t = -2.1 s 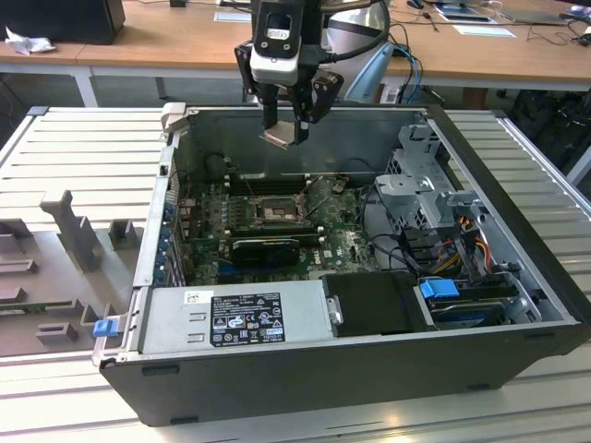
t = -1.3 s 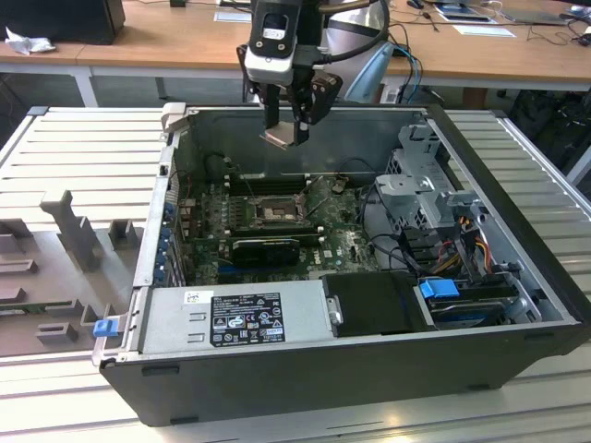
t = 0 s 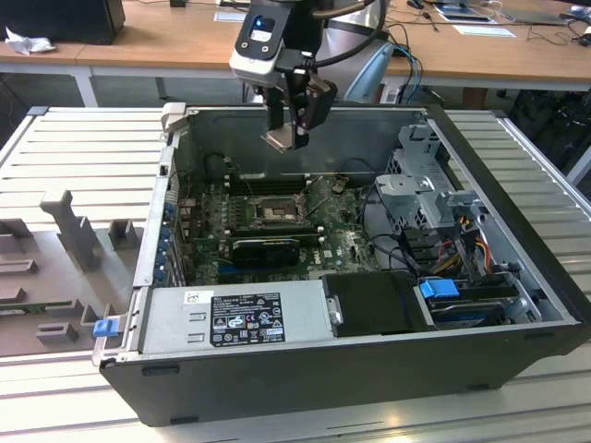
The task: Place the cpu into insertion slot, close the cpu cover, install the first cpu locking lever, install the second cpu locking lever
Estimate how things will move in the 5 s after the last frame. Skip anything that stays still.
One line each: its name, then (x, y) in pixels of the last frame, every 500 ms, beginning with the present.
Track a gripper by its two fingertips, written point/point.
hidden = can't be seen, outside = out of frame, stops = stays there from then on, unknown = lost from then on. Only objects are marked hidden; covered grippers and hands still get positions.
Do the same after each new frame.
square CPU chip: (284, 138) (284, 140) (284, 142) (284, 143) (284, 144) (284, 145) (284, 146) (284, 148) (285, 149) stops
gripper: (298, 147)/(277, 131) (297, 150)/(279, 133) (296, 153)/(280, 135) (296, 154)/(280, 136) (296, 155)/(280, 137) (296, 156)/(280, 138) (295, 157)/(281, 139) (295, 158)/(281, 140) stops

